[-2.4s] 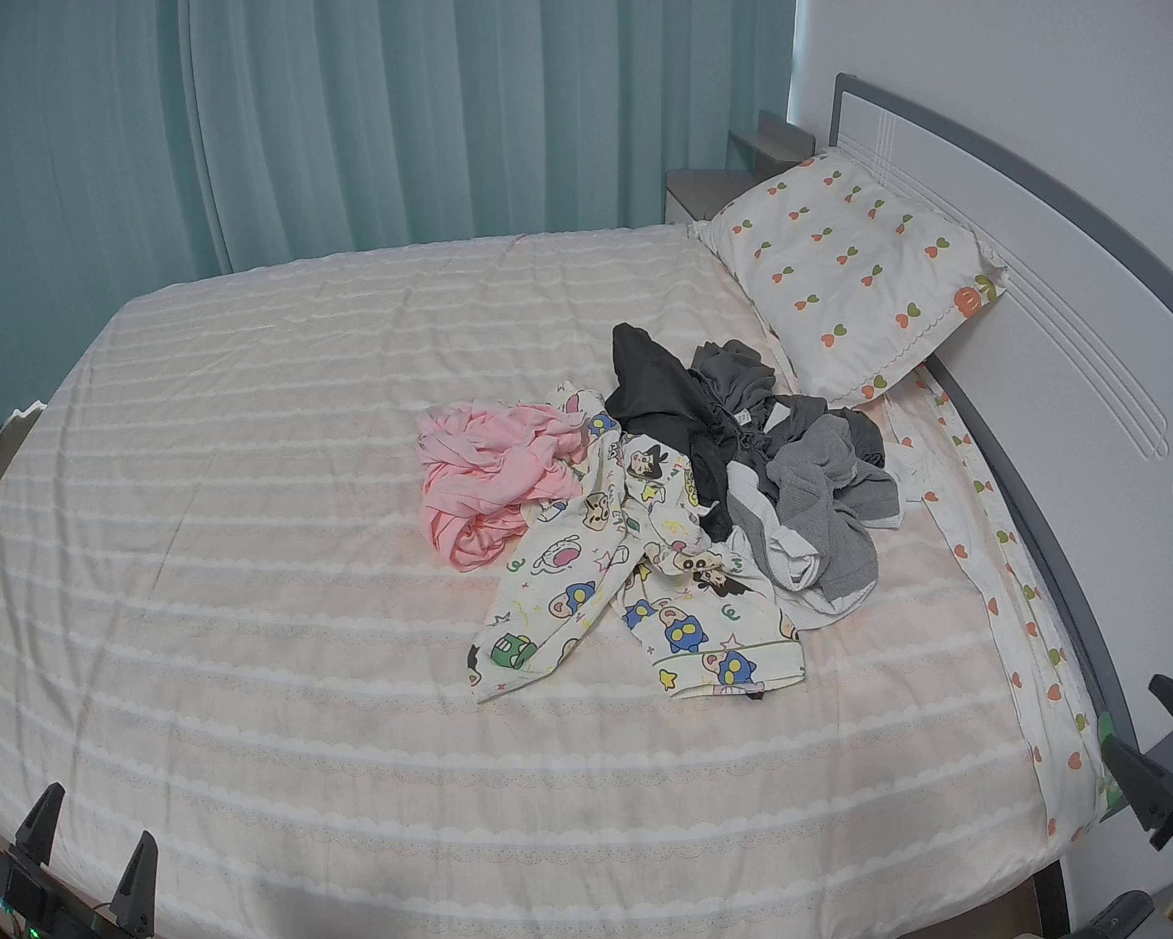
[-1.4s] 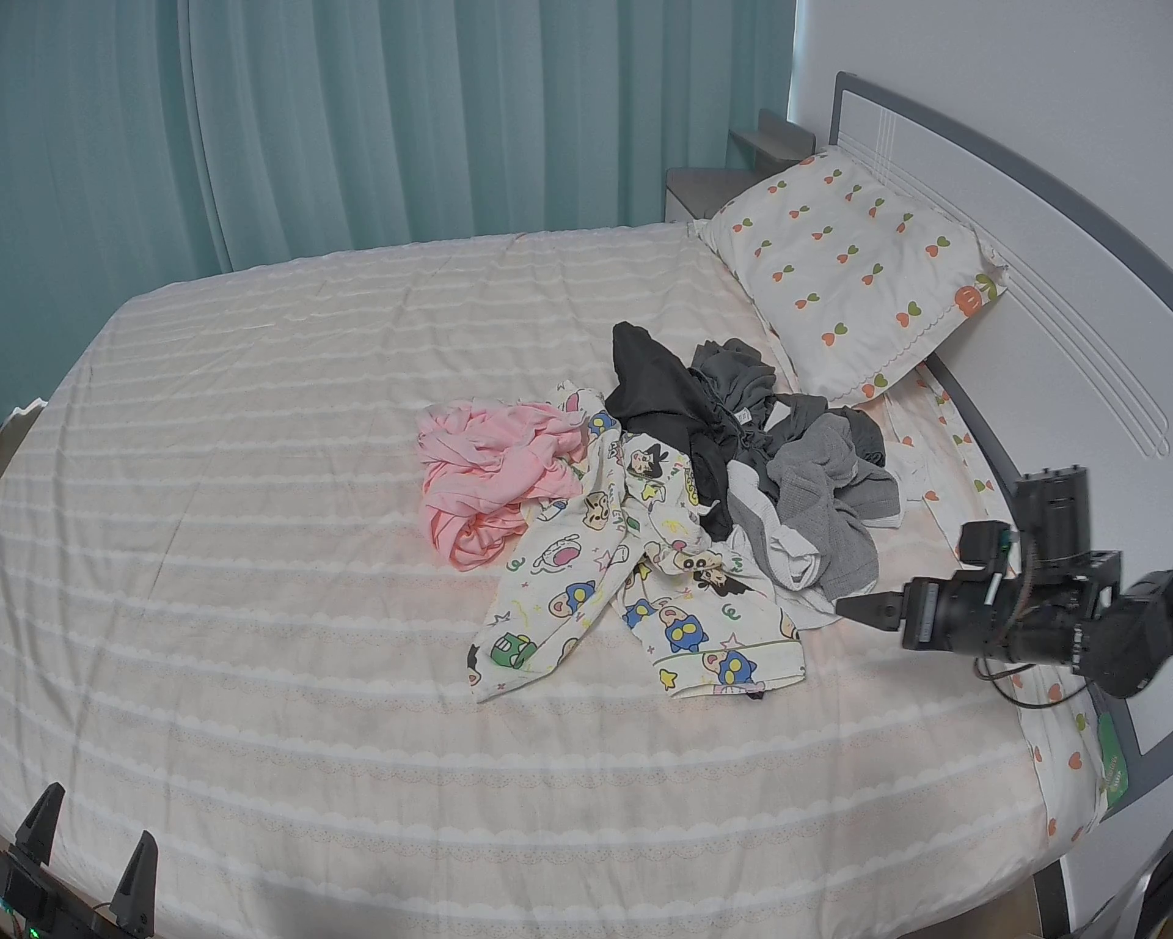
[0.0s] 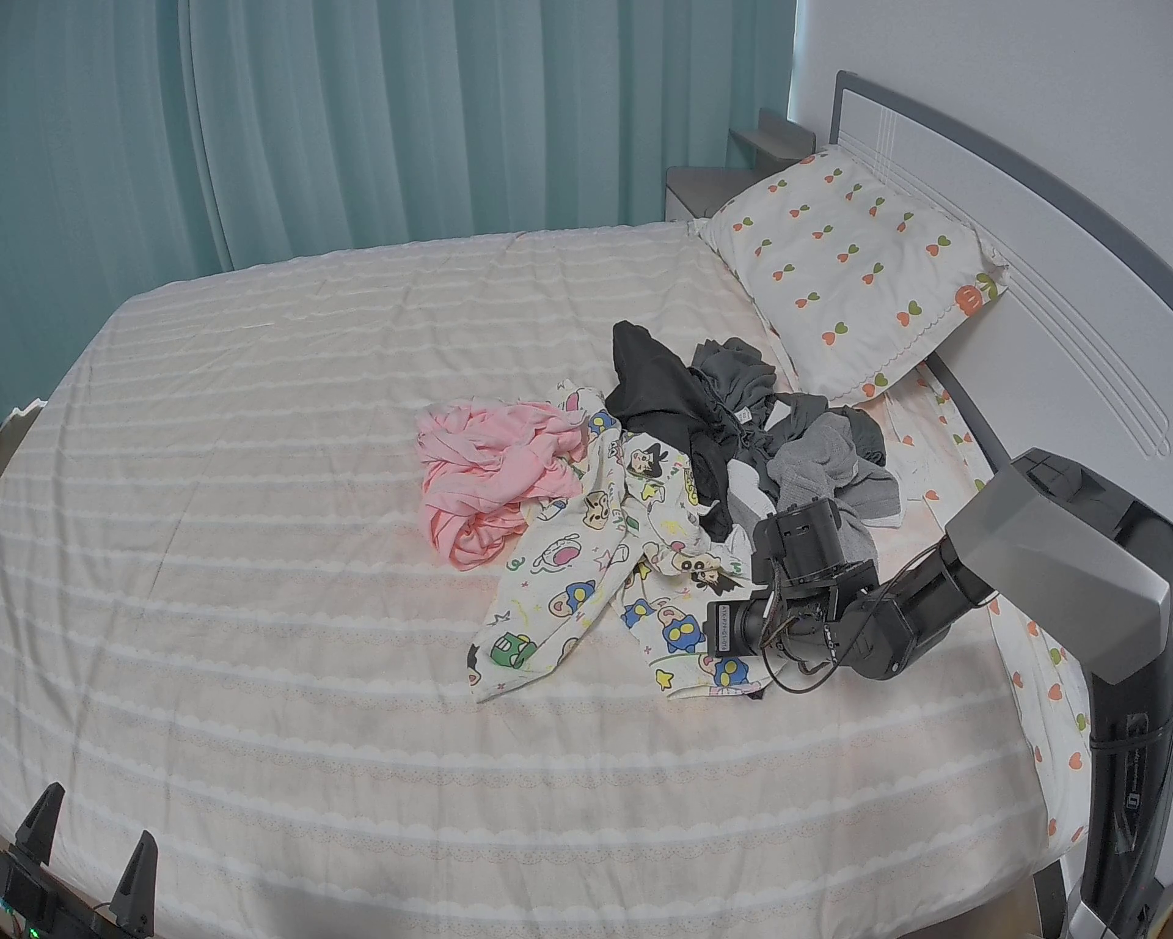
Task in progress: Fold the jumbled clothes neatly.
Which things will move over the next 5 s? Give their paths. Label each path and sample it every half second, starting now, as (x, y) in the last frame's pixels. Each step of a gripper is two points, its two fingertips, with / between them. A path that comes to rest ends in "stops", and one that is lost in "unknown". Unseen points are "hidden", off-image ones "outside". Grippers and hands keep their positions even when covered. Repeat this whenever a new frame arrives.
white cartoon-print pajama shirt: (627, 565) (625, 565) (621, 565) (619, 565) (619, 565) (619, 565) (616, 565) (607, 557) (601, 536) (590, 517) (577, 466)
robot's left gripper: (62, 787)/(146, 833) (3, 734)/(64, 777) outside/(35, 686) (17, 667)/(66, 716) (79, 653)/(137, 693) (207, 644)/(278, 665) (242, 650)/(316, 661) (311, 645)/(395, 658) (377, 686)/(470, 709) (390, 682)/(486, 716) (405, 669)/(507, 707)
robot's right gripper: (708, 626)/(728, 625) (737, 639)/(742, 639) (714, 639)/(719, 638) (721, 625)/(725, 625) (697, 627)/(777, 622) (663, 587)/(744, 584) (666, 602)/(690, 599) (651, 581)/(655, 581) (641, 499)/(643, 502) (603, 408)/(605, 412) (574, 264)/(577, 270)

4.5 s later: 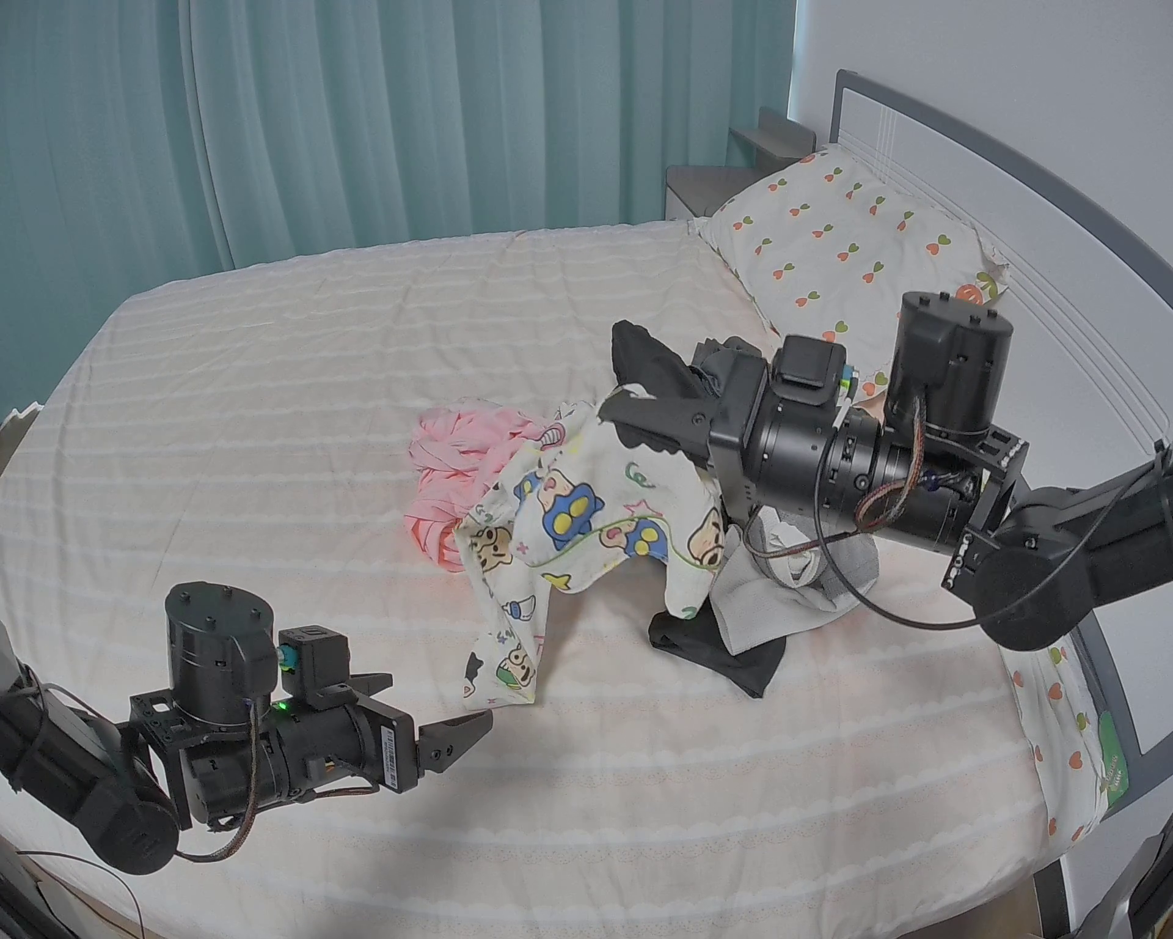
white cartoon-print pajama shirt: (590, 517) (577, 466) (577, 437) (566, 409) (567, 412) (572, 412) (588, 432) (610, 472) (590, 467) (571, 462) (559, 462)
robot's left gripper: (390, 682)/(486, 716) (405, 669)/(507, 707) (426, 670)/(530, 711) (466, 686)/(568, 721) (466, 708)/(574, 744) (482, 675)/(587, 693) (487, 618)/(492, 618) (391, 535)/(396, 534) (217, 316)/(221, 313) (142, 195)/(146, 190) (158, 233)/(162, 229)
robot's right gripper: (603, 408)/(605, 412) (574, 264)/(577, 270) (535, 197)/(538, 204) (505, 126)/(508, 134) (520, 151)/(523, 158) (518, 147)/(520, 155) (540, 167)/(543, 175) (627, 231)/(629, 238) (708, 260)/(709, 266) (794, 212)/(794, 219) (802, 220)/(802, 227)

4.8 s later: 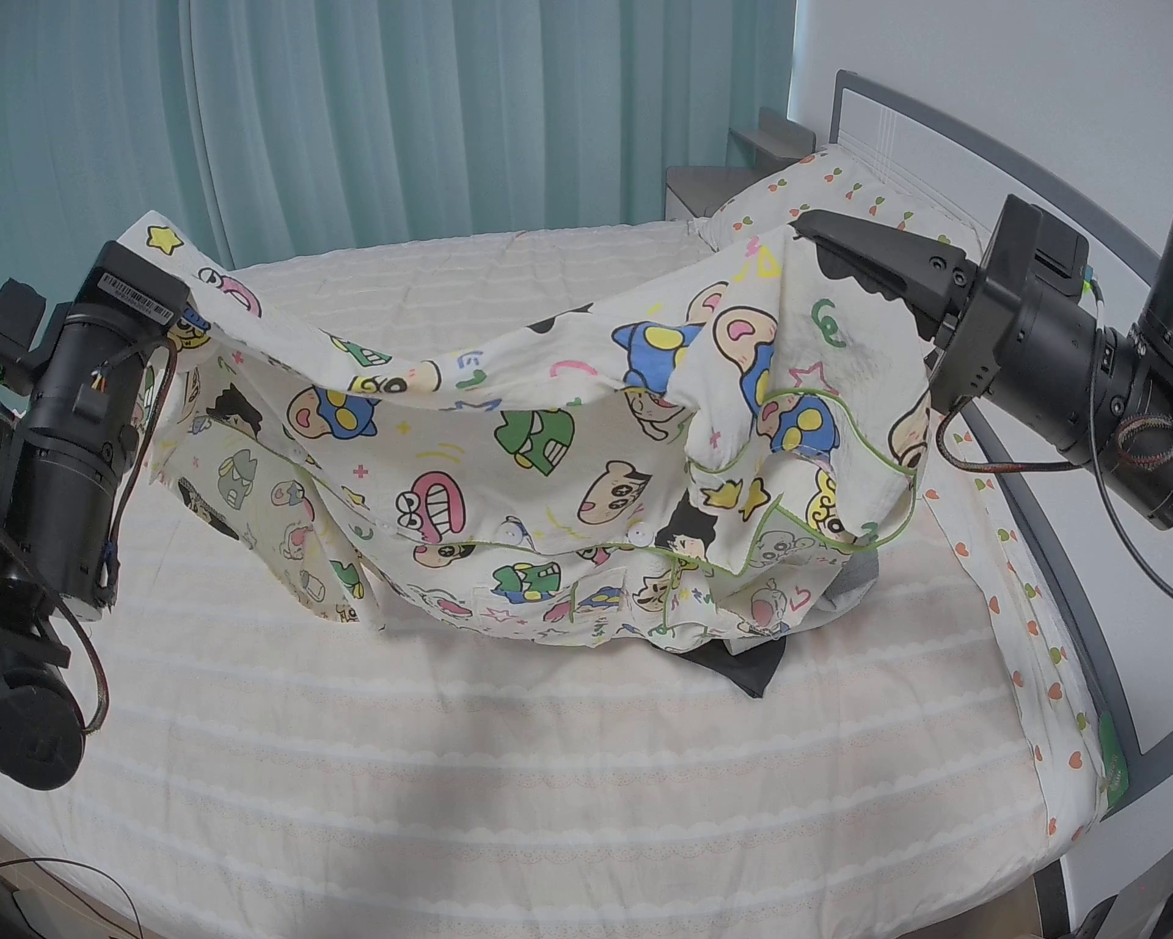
white cartoon-print pajama shirt: (559, 459) (559, 466) (559, 474) (563, 469) (568, 462) (554, 468) (541, 466) (533, 470) (535, 480) (557, 492) (589, 505)
robot's left gripper: (152, 226)/(155, 221) (165, 241)/(168, 237) (175, 251)/(178, 247) (164, 257)/(168, 253) (165, 269)/(169, 265) (162, 272)/(165, 268) (154, 271)/(157, 267) (139, 277)/(142, 273) (133, 303)/(136, 299) (111, 323)/(114, 320) (79, 335)/(82, 332)
robot's right gripper: (802, 220)/(802, 227) (809, 202)/(809, 209) (812, 204)/(812, 211) (809, 209)/(809, 216) (803, 212)/(803, 219) (780, 214)/(780, 222) (755, 219)/(755, 226) (746, 228)/(746, 236) (753, 232)/(753, 239) (789, 247)/(789, 254) (884, 231)/(880, 239)

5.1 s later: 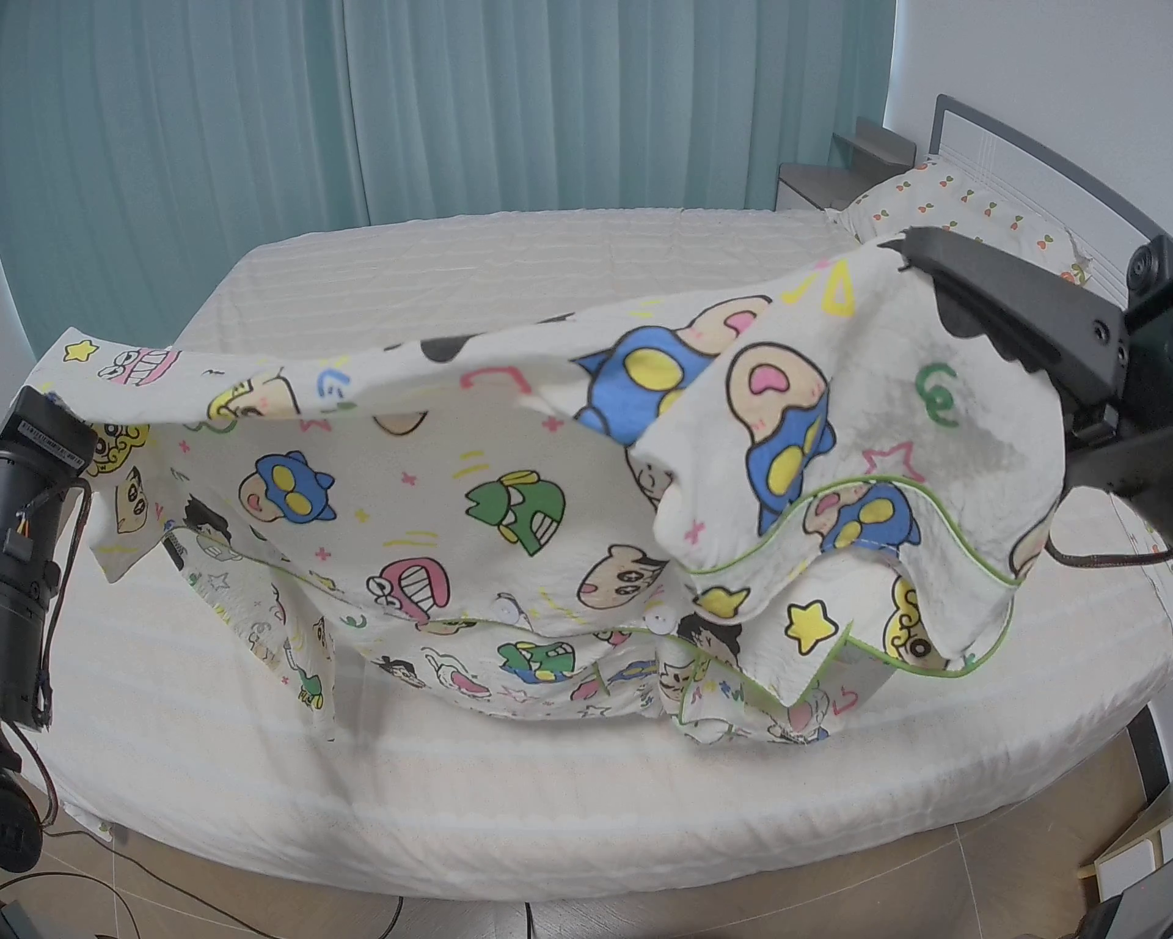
white cartoon-print pajama shirt: (596, 508) (585, 572) (573, 624) (550, 625) (548, 644) (546, 663) (544, 678) stops
robot's left gripper: (70, 341)/(73, 337) (72, 405)/(75, 402) (153, 437)/(157, 435) (213, 429)/(218, 427) (267, 424)/(271, 422) (313, 448)/(316, 447) (308, 471)/(357, 453) (285, 489)/(351, 459) (241, 468)/(302, 435) (223, 494)/(285, 463) (232, 581)/(294, 544)
robot's right gripper: (913, 233)/(909, 242) (988, 298)/(981, 305) (831, 374)/(831, 379) (778, 397)/(780, 400) (763, 389)/(765, 392) (712, 428)/(715, 430) (678, 442)/(710, 473) (710, 379)/(733, 457) (761, 462)/(784, 537) (779, 477)/(819, 543) (801, 557)/(845, 606)

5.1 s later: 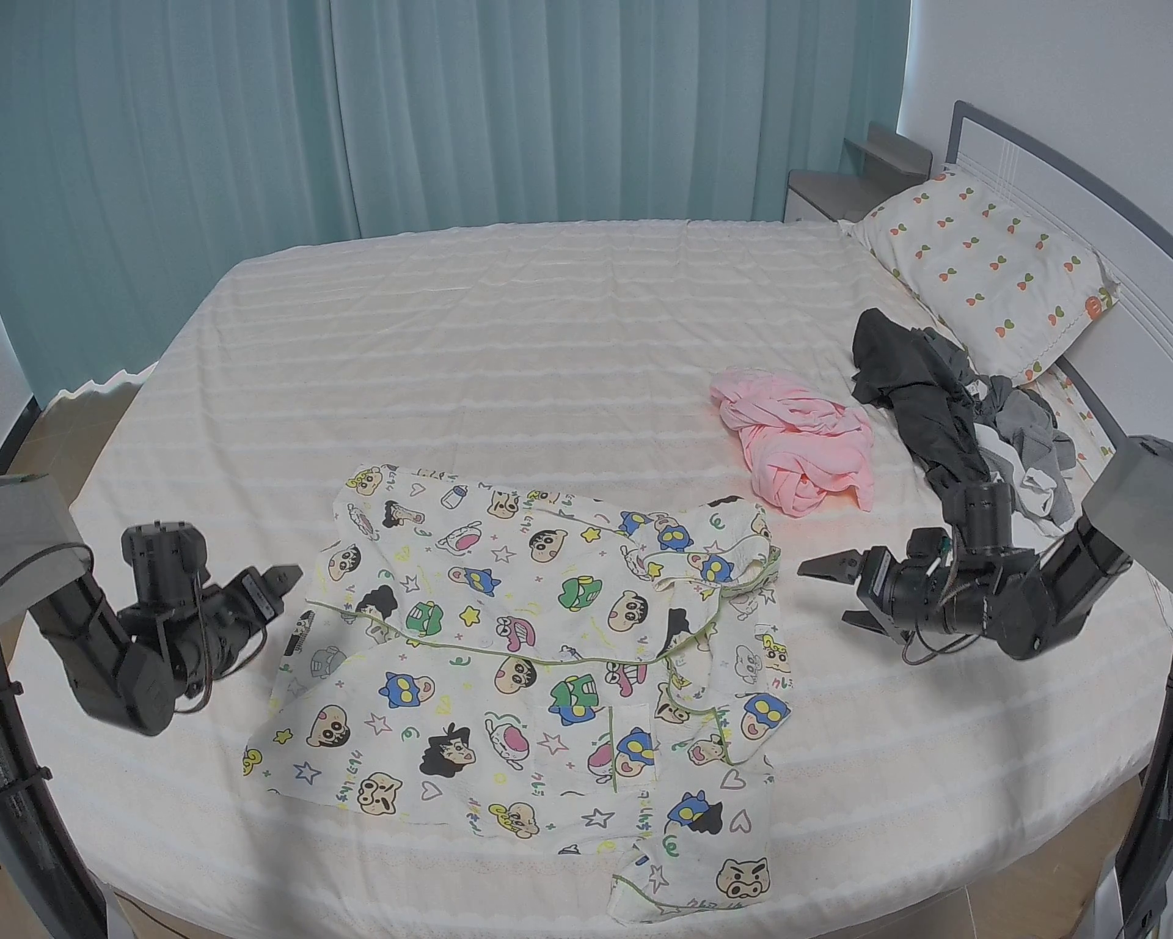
white cartoon-print pajama shirt: (543, 677) (543, 677) (543, 677) (545, 677) (548, 677) (563, 675) (583, 671) stops
robot's left gripper: (239, 621)/(295, 575) (297, 743)/(323, 670) (296, 753)/(311, 678) (296, 762)/(312, 688) (296, 764)/(311, 689) (296, 764)/(312, 689) (296, 764)/(312, 690) (266, 725)/(283, 651) (269, 721)/(292, 651) (315, 726)/(340, 669) (354, 762)/(356, 760)
robot's right gripper: (804, 570)/(846, 615) (795, 620)/(831, 651) (749, 615)/(789, 646) (756, 638)/(760, 641) (801, 624)/(803, 625) (848, 626)/(849, 628) (874, 623)/(876, 624) (854, 609)/(898, 635) stops

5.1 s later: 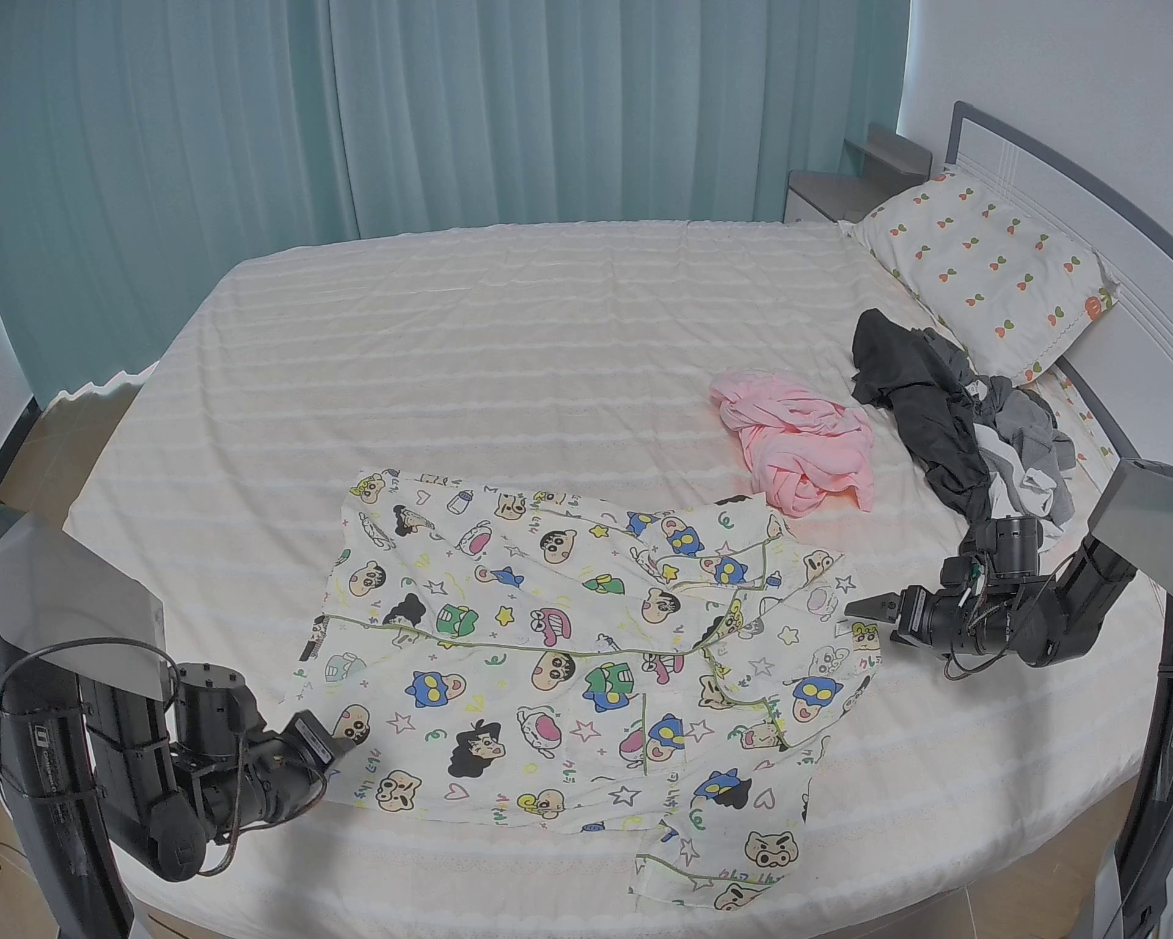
robot's left gripper: (347, 746)/(349, 744) (303, 658)/(305, 654) (315, 668)/(317, 666) (318, 716)/(371, 677) (331, 716)/(387, 679) (369, 705)/(371, 703) (414, 729)/(417, 728) (411, 795)/(499, 793) (391, 748)/(474, 725) (347, 716)/(417, 679) (365, 734)/(426, 687)

